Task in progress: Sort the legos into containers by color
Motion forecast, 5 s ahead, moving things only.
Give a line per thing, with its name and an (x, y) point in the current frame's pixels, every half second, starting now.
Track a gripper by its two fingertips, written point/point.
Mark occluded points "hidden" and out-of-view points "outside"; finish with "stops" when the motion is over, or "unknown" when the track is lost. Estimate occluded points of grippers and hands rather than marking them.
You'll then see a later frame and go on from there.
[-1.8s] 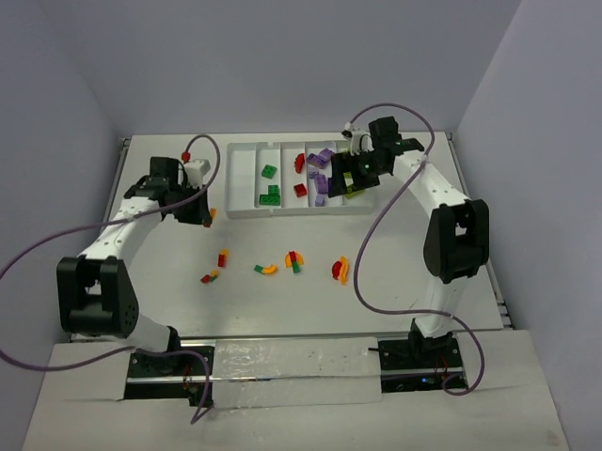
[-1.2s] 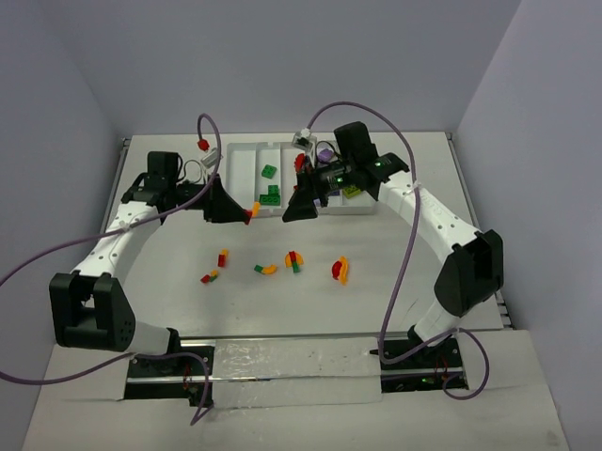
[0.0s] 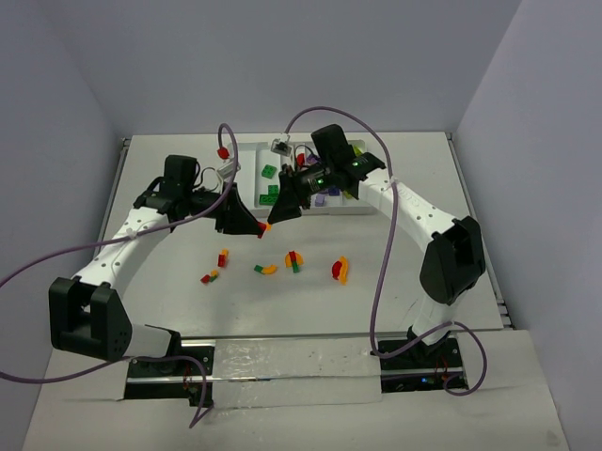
small red brick: (262, 230) (259, 229) (239, 196) hidden hidden (293, 179) hidden hidden hidden (293, 179) (293, 179)
flat orange brick: (269, 225) (270, 225) (288, 222) (315, 210) (339, 198) (315, 180) (270, 181) (247, 193) (245, 198) stops
robot's left gripper: (263, 228)/(263, 230) (260, 228)/(261, 230) (240, 195)/(242, 197) (287, 173)/(290, 174) (289, 169)/(299, 171) (264, 154)/(288, 157) (157, 150)/(187, 148) (176, 211)/(200, 219) (205, 245)/(223, 252) (215, 260)/(228, 263) (216, 256)/(225, 258)
robot's right gripper: (267, 221)/(270, 214) (268, 222)/(269, 220) (287, 218)/(288, 215) (334, 199)/(337, 197) (338, 195)/(341, 194) (332, 171)/(335, 170) (252, 175)/(255, 174) (237, 184)/(241, 183) (230, 192)/(253, 186) (282, 157)/(307, 159) (290, 157)/(315, 159)

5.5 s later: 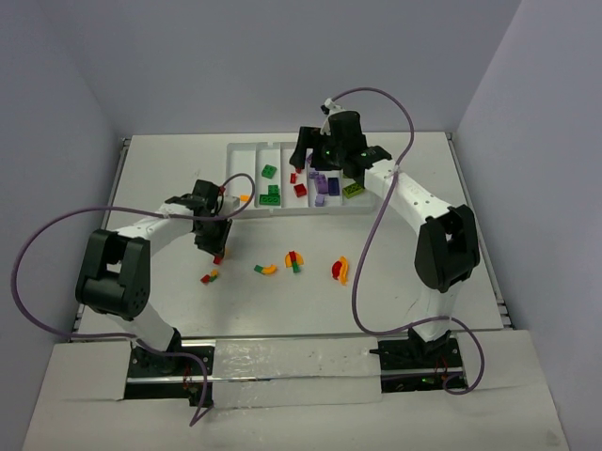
small red brick: (218, 258) (242, 231) (259, 234) (262, 237) (263, 238) (257, 226) (281, 195) (294, 183) (294, 183) hidden hidden
flat orange brick: (223, 253) (248, 224) (266, 225) (270, 229) (272, 233) (286, 239) (308, 227) (320, 217) (303, 181) (244, 189) (244, 190)
robot's left gripper: (219, 255)/(223, 256) (244, 225)/(247, 227) (261, 228)/(262, 230) (265, 230)/(265, 232) (266, 232)/(267, 234) (259, 220)/(260, 222) (293, 173)/(295, 175) (289, 162)/(301, 166) (234, 132)/(251, 135) (192, 222)/(207, 231) (194, 266)/(204, 277)
robot's right gripper: (291, 161)/(316, 162) (287, 192)/(303, 186) (284, 226)/(287, 217) (276, 231)/(278, 222) (269, 230)/(269, 229) (288, 236)/(289, 235) (317, 219)/(319, 218) (321, 216)/(323, 215) (298, 176)/(301, 174) (242, 187)/(246, 186) (234, 186)/(247, 181)

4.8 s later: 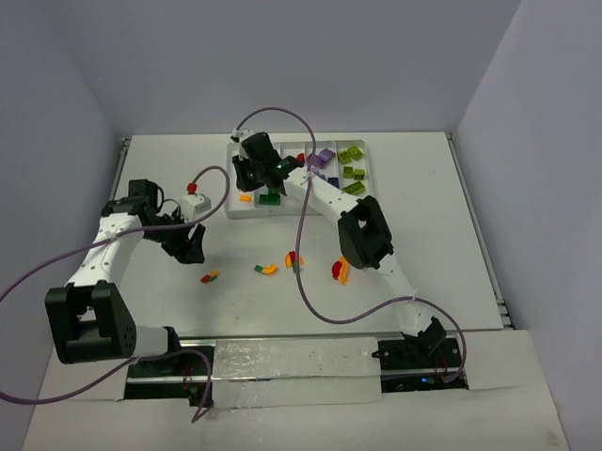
thin green plate: (212, 278) (212, 278) (212, 278) (212, 278) (220, 253) (243, 229) (260, 216) (264, 218) (265, 220) (311, 202) (328, 199)
small rounded orange brick: (214, 273) (214, 273) (214, 273) (214, 273) (221, 248) (241, 224) (257, 210) (261, 213) (262, 215) (309, 196) (326, 194)
robot's left gripper: (193, 249)/(204, 260) (195, 270)/(204, 280) (200, 274)/(206, 280) (206, 278)/(209, 280) (212, 261)/(215, 263) (240, 227)/(242, 228) (254, 218)/(256, 219) (260, 221)/(262, 222) (261, 223)/(262, 224) (260, 210)/(263, 211) (295, 169)/(299, 170)
robot's right gripper: (239, 186)/(243, 184) (230, 188)/(248, 181) (237, 190)/(254, 185) (265, 166)/(281, 166) (280, 178)/(292, 177) (280, 198)/(285, 197) (265, 220)/(269, 218) (262, 219)/(266, 217) (264, 218)/(264, 218) (306, 201)/(306, 201) (332, 197)/(332, 197)

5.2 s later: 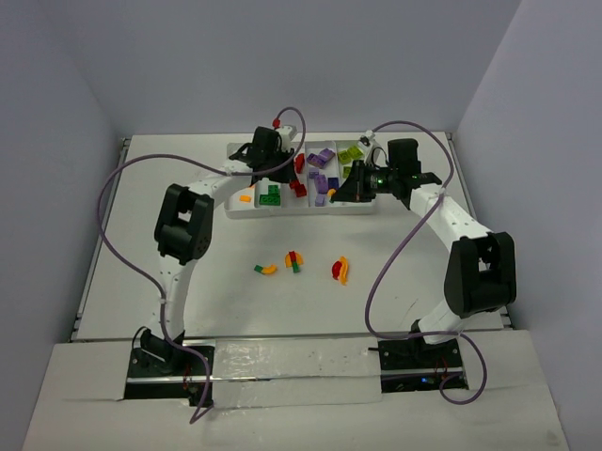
thin green plate: (333, 199) (324, 203) (314, 207) (306, 213) (302, 218) (301, 219) (302, 220) (303, 220) hidden hidden (264, 182)
small rounded orange brick: (331, 194) (322, 197) (311, 201) (304, 207) (301, 210) hidden hidden (260, 188) (234, 195) stops
robot's left gripper: (292, 178)/(296, 179) (290, 172)/(302, 174) (288, 180)/(294, 184) (293, 202)/(297, 205) (297, 210)/(301, 212) (299, 217)/(301, 217) (299, 219)/(300, 219) (260, 193)/(262, 193) (234, 194)/(238, 194) (230, 180)/(246, 181) (208, 165)/(231, 167)
robot's right gripper: (333, 198)/(333, 198) (333, 196)/(334, 196) (315, 204)/(316, 204) (303, 214)/(303, 214) (300, 216)/(301, 215) (300, 215)/(301, 215) (301, 216)/(301, 216) (302, 216)/(303, 216) (286, 186)/(287, 186) (268, 175)/(269, 175) (259, 173)/(260, 173)

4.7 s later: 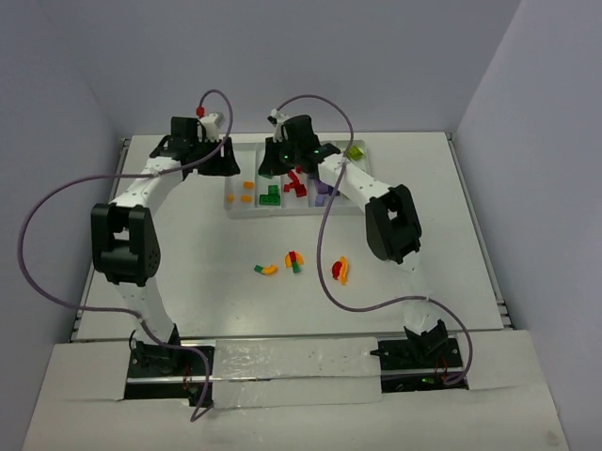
small green brick: (259, 269) (259, 269) (259, 269) (259, 269) hidden hidden (258, 270) (257, 269) (257, 269) hidden (256, 196)
curved orange brick: (269, 270) (269, 270) (269, 270) (269, 270) (269, 270) hidden hidden hidden hidden hidden (260, 185)
robot's left gripper: (223, 170)/(240, 170) (210, 179)/(232, 185) (238, 232)/(250, 245) (242, 242)/(252, 254) (257, 258)/(265, 273) (266, 263)/(273, 277) (268, 259)/(273, 269) (269, 264)/(273, 272) (269, 266)/(272, 272) (270, 221)/(275, 224) (265, 183)/(265, 182)
robot's right gripper: (260, 172)/(261, 172) (256, 178)/(269, 176) (260, 187)/(277, 184) (295, 194)/(306, 185) (305, 218)/(314, 208) (315, 213)/(326, 205) (315, 213)/(325, 205) (315, 213)/(326, 205) (315, 213)/(325, 205) (311, 211)/(320, 206) (291, 195)/(298, 190)

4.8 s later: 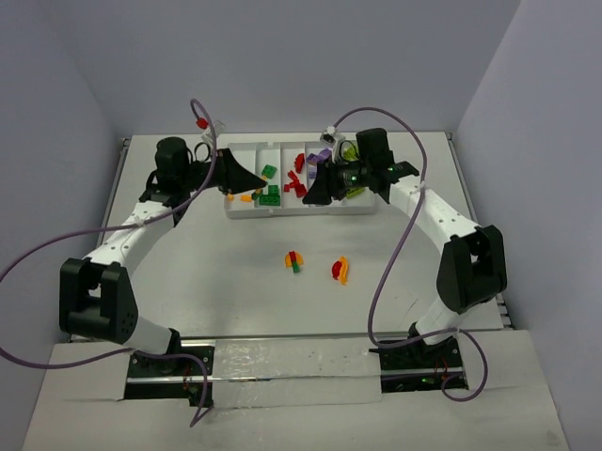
small green brick: (255, 195) (258, 197) (259, 199) (259, 201) (261, 205) (268, 210) (275, 198) (279, 183) (272, 178) (267, 175) (267, 178)
curved orange brick: (261, 186) (260, 184) (260, 185) (261, 187) (253, 180) (233, 162) hidden (238, 178) stops
robot's left gripper: (263, 182)/(265, 182) (264, 180)/(262, 178) (264, 183)/(262, 180) (265, 184)/(264, 182) (265, 185)/(264, 182) (234, 147)/(236, 146) (236, 181)/(242, 182) (230, 164)/(248, 166) (203, 149)/(230, 151) (201, 179)/(228, 184) (233, 207)/(251, 220)
robot's right gripper: (303, 200)/(310, 195) (277, 199)/(284, 193) (263, 200)/(268, 193) (258, 202)/(261, 197) (260, 201)/(261, 199) (268, 214)/(269, 212) (275, 196)/(278, 194) (279, 180)/(282, 178) (264, 165)/(268, 164) (259, 171)/(274, 168) (285, 181)/(298, 177)

